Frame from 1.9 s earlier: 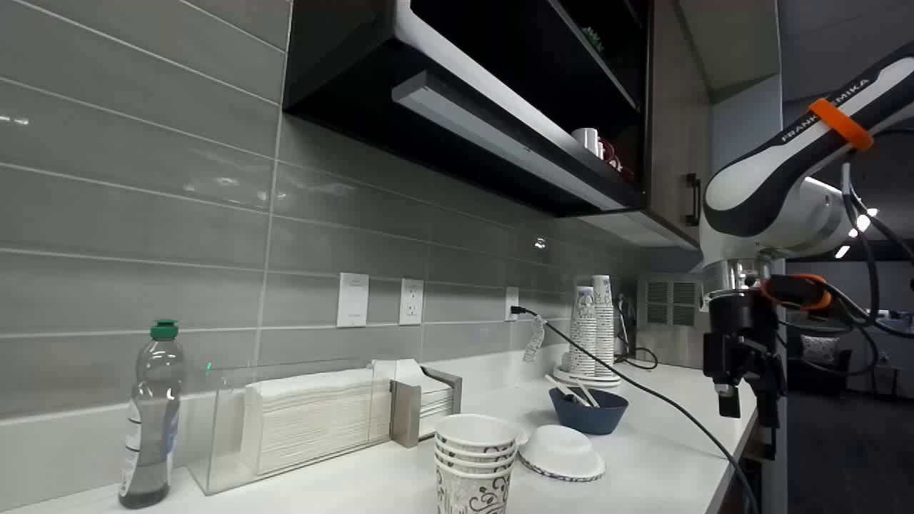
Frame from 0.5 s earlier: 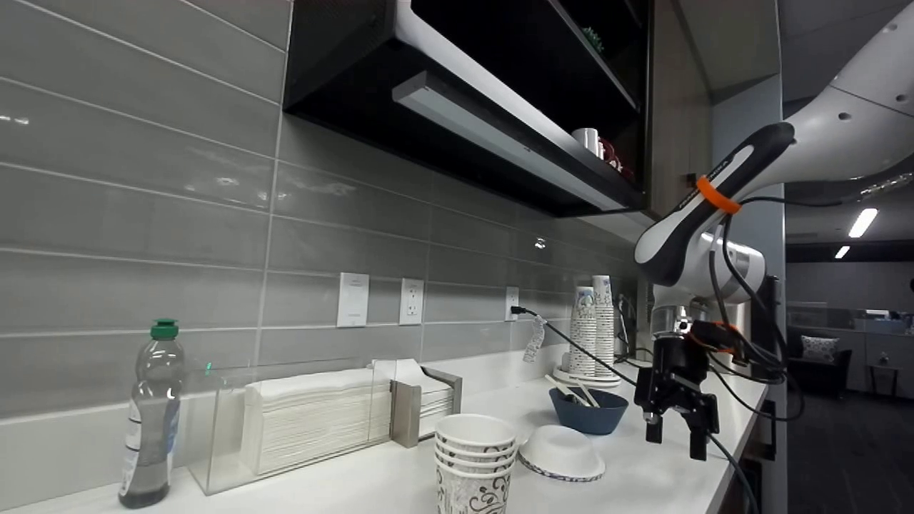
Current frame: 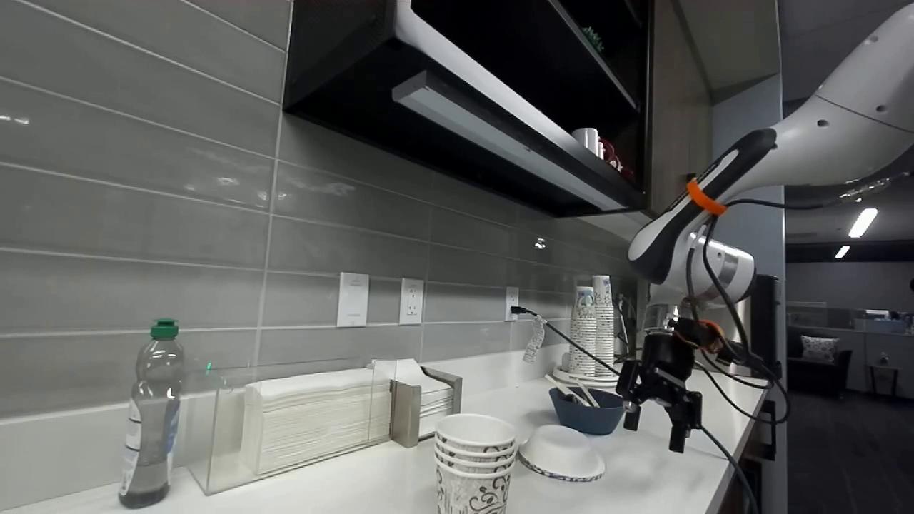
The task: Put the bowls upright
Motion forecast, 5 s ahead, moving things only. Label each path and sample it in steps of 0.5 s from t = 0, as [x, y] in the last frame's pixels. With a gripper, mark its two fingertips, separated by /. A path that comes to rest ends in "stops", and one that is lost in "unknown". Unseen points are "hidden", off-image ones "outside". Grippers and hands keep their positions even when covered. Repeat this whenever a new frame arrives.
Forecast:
white paper bowl: [561, 454] [561, 454] [561, 454] [561, 454] [561, 454] [560, 454] [558, 454] [566, 440] [578, 421] [565, 384] [531, 357]
gripper: [678, 452]/[634, 432] [627, 438]/[590, 422] [614, 452]/[600, 446] [610, 451]/[603, 448] [605, 451]/[598, 448] [610, 460]/[600, 458] [604, 464]/[597, 463] [597, 462]/[596, 462] [612, 412]/[611, 412] [614, 355]/[614, 354] [560, 339]/[560, 339]

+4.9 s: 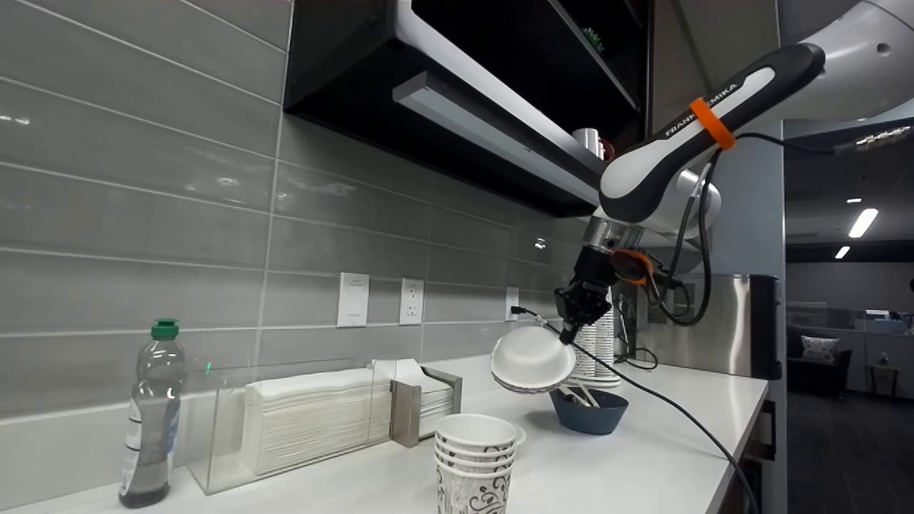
white paper bowl: [533, 358] [521, 351] [510, 344] [501, 340] [501, 316] [488, 284] [472, 314] [469, 344] [467, 361] [465, 377] [473, 397]
gripper: [566, 341]/[565, 341] [551, 331]/[551, 331] [538, 319]/[537, 319] [520, 307]/[520, 307] [520, 283]/[520, 283] [504, 242]/[504, 243] [484, 275]/[483, 276] [479, 310]/[479, 310] [478, 333]/[478, 333] [473, 337]/[473, 338] [484, 365]/[489, 387]

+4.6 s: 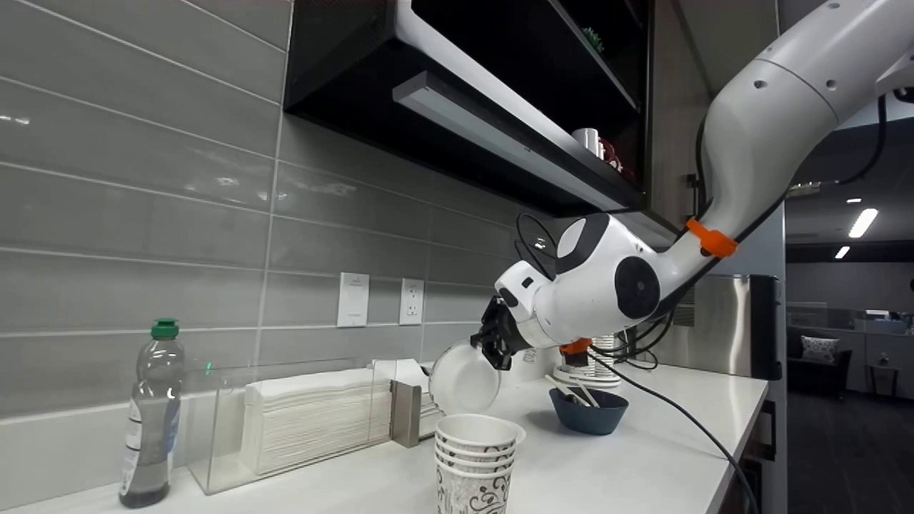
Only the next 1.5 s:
white paper bowl: [464, 380] [475, 401] [487, 423] [491, 431]
gripper: [473, 340]/[473, 341] [489, 365]/[498, 391] [509, 300]/[531, 338] [542, 269]/[563, 298]

